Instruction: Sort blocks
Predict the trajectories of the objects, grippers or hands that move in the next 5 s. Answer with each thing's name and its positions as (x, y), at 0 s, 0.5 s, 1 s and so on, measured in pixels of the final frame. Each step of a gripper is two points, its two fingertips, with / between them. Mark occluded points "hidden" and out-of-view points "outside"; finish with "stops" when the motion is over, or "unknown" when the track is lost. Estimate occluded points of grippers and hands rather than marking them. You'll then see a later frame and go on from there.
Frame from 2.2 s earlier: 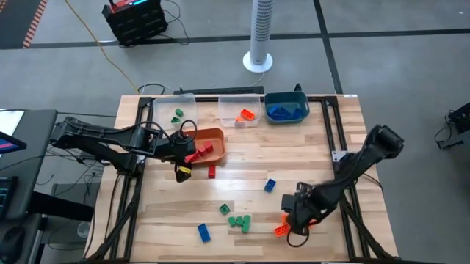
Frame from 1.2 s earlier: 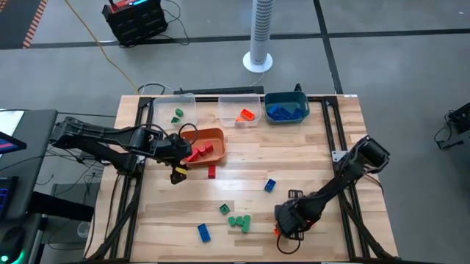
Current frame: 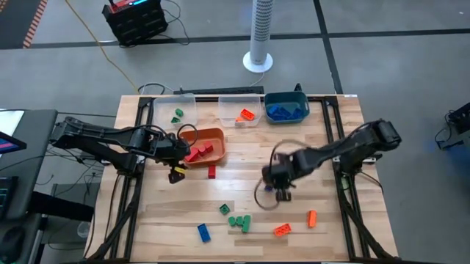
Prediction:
small orange block: hidden (250, 131) (244, 112) (246, 113) (250, 116) stops
long orange block: (312, 219) (312, 219) (312, 219) (312, 219) (312, 219) (312, 219) (312, 219) hidden hidden hidden (266, 149)
robot's right gripper: (273, 185)/(273, 179) (252, 129)/(254, 123) (245, 115)/(248, 110) (250, 113)/(254, 105) (259, 136)/(260, 126) (291, 192)/(293, 181) (305, 210)/(316, 206) (308, 220)/(319, 219) (304, 223)/(313, 221) (295, 201)/(297, 199) (267, 151)/(268, 149)

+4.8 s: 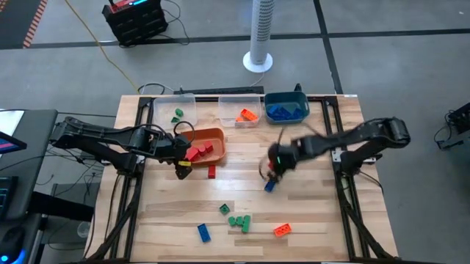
long orange block: (272, 166) (256, 127) (242, 110) hidden (235, 112) stops
robot's right gripper: (273, 170)/(275, 168) (256, 132)/(257, 130) (245, 115)/(246, 113) (241, 115)/(246, 110) (242, 122)/(245, 114) (261, 184)/(260, 174) (274, 192)/(268, 183) (274, 189)/(268, 181) (272, 191)/(266, 182) (268, 194)/(261, 186) (268, 193)/(264, 188)

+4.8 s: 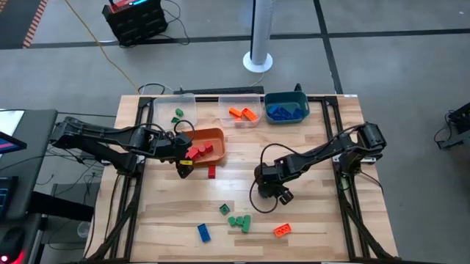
robot's left gripper: (188, 152)/(194, 161) (188, 152)/(194, 161) (188, 152)/(194, 161) (189, 154)/(194, 163) (188, 158)/(194, 167) (190, 162)/(193, 173) (198, 170)/(196, 182) (200, 179)/(203, 188) (216, 203)/(219, 213) (220, 203)/(223, 214) (225, 204)/(227, 216)
robot's right gripper: (269, 195)/(263, 188) (266, 190)/(264, 186) (269, 161)/(269, 156) (284, 114)/(287, 111) (287, 118)/(293, 113) (283, 111)/(292, 106) (269, 147)/(277, 140) (275, 175)/(281, 163) stops

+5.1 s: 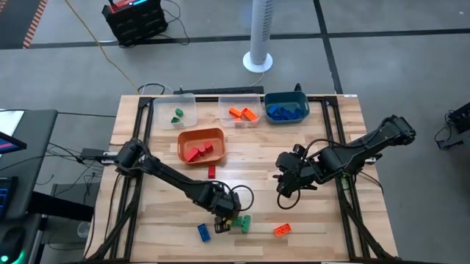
robot's left gripper: (225, 207)/(227, 218) (222, 202)/(225, 213) (224, 196)/(226, 204) (204, 156)/(208, 163) (177, 115)/(182, 120) (173, 106)/(177, 109) (171, 112)/(181, 117) (183, 102)/(192, 106) (179, 97)/(189, 98) (184, 91)/(193, 90) (175, 88)/(185, 87)
robot's right gripper: (274, 176)/(279, 163) (274, 176)/(279, 163) (273, 176)/(279, 164) (261, 172)/(266, 160) (259, 176)/(265, 164) (260, 178)/(266, 167) (257, 169)/(264, 159) (240, 149)/(247, 139) (208, 124)/(215, 115) (188, 106)/(196, 98) (181, 96)/(189, 89)

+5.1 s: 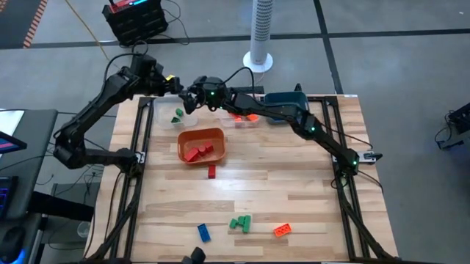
square green block: hidden hidden hidden (181, 118) (187, 108) stops
robot's left gripper: (173, 89)/(183, 88) (175, 87)/(184, 85) (178, 87)/(187, 85) (167, 94)/(177, 92) (168, 101)/(178, 102) (174, 129)/(179, 136) (180, 150)/(185, 160) (177, 152)/(186, 162) (173, 153)/(183, 161) stops
robot's right gripper: (180, 95)/(188, 89) (175, 96)/(182, 88) (177, 88)/(185, 81) (181, 89)/(190, 83) (190, 105)/(197, 97) (231, 130)/(235, 119) (243, 196)/(237, 182) (256, 233)/(245, 222) (251, 237)/(239, 229) (252, 229)/(241, 223) (251, 212)/(248, 210)

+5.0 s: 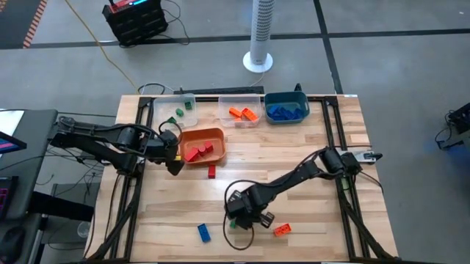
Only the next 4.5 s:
long green block: hidden hidden (222, 149) (218, 148) (214, 148) hidden hidden (173, 117) hidden (169, 117)
robot's left gripper: (171, 155)/(181, 163) (173, 154)/(182, 164) (206, 145)/(208, 160) (212, 140)/(215, 155) (215, 144)/(217, 153) (213, 146)/(214, 150) (181, 113)/(184, 116) (166, 111)/(169, 113) (163, 106)/(171, 111) (176, 126)/(180, 133)
robot's right gripper: (251, 212)/(248, 210) (243, 185)/(241, 181) (225, 155)/(226, 150) (217, 155)/(218, 150) (217, 154)/(217, 149) (222, 154)/(224, 144) (224, 151)/(229, 140) (226, 168)/(232, 156) (236, 178)/(242, 166) (233, 183)/(235, 169)

